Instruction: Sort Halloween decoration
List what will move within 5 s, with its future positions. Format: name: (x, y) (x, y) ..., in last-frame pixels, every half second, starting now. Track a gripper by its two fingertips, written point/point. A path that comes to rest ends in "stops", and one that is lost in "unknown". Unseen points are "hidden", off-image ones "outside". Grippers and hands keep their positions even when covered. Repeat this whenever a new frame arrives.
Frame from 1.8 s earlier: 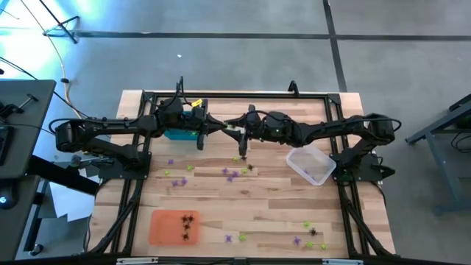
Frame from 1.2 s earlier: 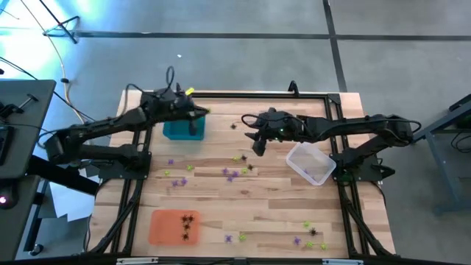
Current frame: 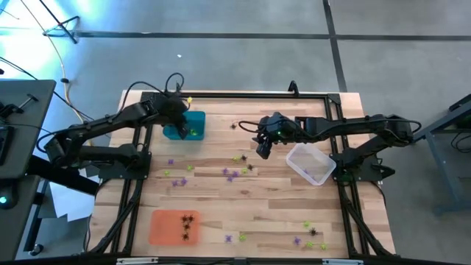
robot's left gripper: (187, 118)/(189, 121) (210, 118)/(211, 121) (225, 117)/(226, 121) (231, 119)/(233, 122) (232, 126)/(233, 129) (229, 125)/(230, 128) (226, 128)/(226, 128) (228, 126)/(228, 126) (221, 136)/(221, 136) (196, 179)/(196, 179) (174, 209)/(174, 209)
robot's right gripper: (253, 139)/(256, 132) (262, 145)/(266, 139) (267, 152)/(271, 145) stops

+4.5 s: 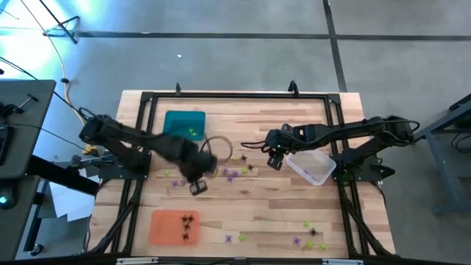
robot's left gripper: (196, 179)/(196, 179) (174, 209)/(174, 209) (172, 223)/(172, 223) (181, 230)/(181, 230) (188, 222)/(190, 224) (215, 172)/(217, 175) (218, 169)/(219, 172) (222, 172)/(222, 175) (223, 169)/(224, 171) (225, 168)/(226, 171) (225, 166)/(228, 171)
robot's right gripper: (268, 153)/(271, 146) (269, 153)/(272, 146) (269, 155)/(271, 148) (269, 155)/(271, 148) (271, 156)/(272, 148) (284, 160)/(286, 153) (286, 166)/(288, 159) (285, 162)/(287, 155) (280, 156)/(284, 149) (276, 156)/(280, 149) (276, 156)/(280, 149)

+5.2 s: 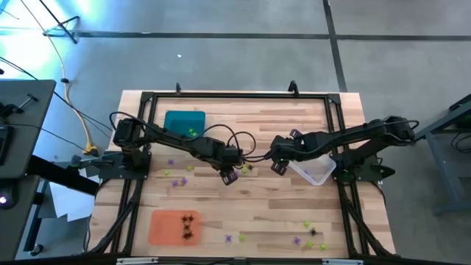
purple toy spider: hidden hidden hidden hidden hidden hidden hidden (230, 141) (236, 140) (242, 140) (242, 140)
robot's left gripper: (225, 165)/(228, 171) (222, 168)/(226, 174) (222, 169)/(222, 169) (223, 167)/(224, 167) (217, 165)/(217, 165) (221, 142)/(221, 142) (224, 139)/(224, 139) (230, 141)/(230, 141) (235, 140)/(235, 140) (242, 139)/(242, 139) (243, 139)/(243, 139)
robot's right gripper: (276, 156)/(280, 149) (274, 156)/(278, 149) (274, 156)/(278, 149) (273, 156)/(277, 149) (269, 161)/(272, 154) (275, 149)/(278, 141) (249, 143)/(252, 136) (250, 144)/(253, 138) (248, 144)/(251, 138) (243, 146)/(245, 140) (238, 145)/(240, 139)

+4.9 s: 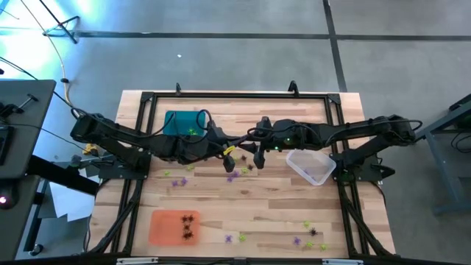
purple toy spider: (243, 140) (241, 140) (240, 141) hidden hidden hidden hidden hidden hidden hidden (297, 155)
robot's left gripper: (243, 139)/(243, 139) (243, 139)/(243, 139) (243, 140)/(245, 142) (240, 138)/(242, 142) (235, 140)/(236, 144) (233, 141)/(235, 145) (228, 147)/(230, 151) (222, 164)/(224, 168) (203, 163)/(205, 166) (198, 158)/(199, 161) (195, 157)/(196, 160)
robot's right gripper: (238, 145)/(240, 139) (239, 143)/(239, 142) (239, 143)/(240, 143) (259, 138)/(259, 138) (309, 153)/(309, 153) (307, 158)/(308, 157) (299, 159)/(304, 154) (265, 159)/(267, 154) (240, 170)/(242, 165) (234, 177)/(236, 172) (237, 176)/(238, 171)

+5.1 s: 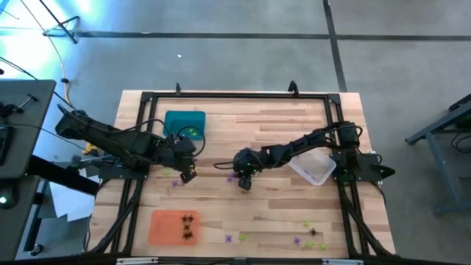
purple toy spider: (235, 174) (235, 174) hidden hidden hidden hidden hidden hidden hidden hidden (311, 171)
robot's left gripper: (194, 156)/(196, 160) (194, 156)/(195, 160) (194, 156)/(195, 160) (194, 156)/(195, 160) (194, 156)/(195, 159) (197, 153)/(199, 156) (199, 153)/(200, 156) (206, 154)/(207, 158) (229, 155)/(230, 158) (232, 154)/(233, 157) (232, 157)/(233, 160)
robot's right gripper: (237, 176)/(238, 170) (241, 172)/(242, 168) (240, 172)/(240, 172) (239, 171)/(239, 171) (268, 156)/(268, 156) (305, 158)/(305, 158) (307, 160)/(309, 158) (306, 164)/(311, 160) (302, 159)/(306, 154) (303, 154)/(307, 149) (304, 153)/(309, 147)

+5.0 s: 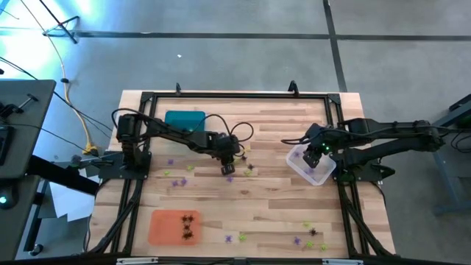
robot's left gripper: (232, 157)/(233, 160) (229, 158)/(230, 160) (232, 155)/(233, 157) (232, 163)/(233, 169) (231, 158)/(232, 164) (230, 163)/(230, 165) (230, 164)/(230, 165) (231, 158)/(231, 158) (210, 132)/(210, 132) (186, 126)/(186, 126) (184, 128)/(184, 128)

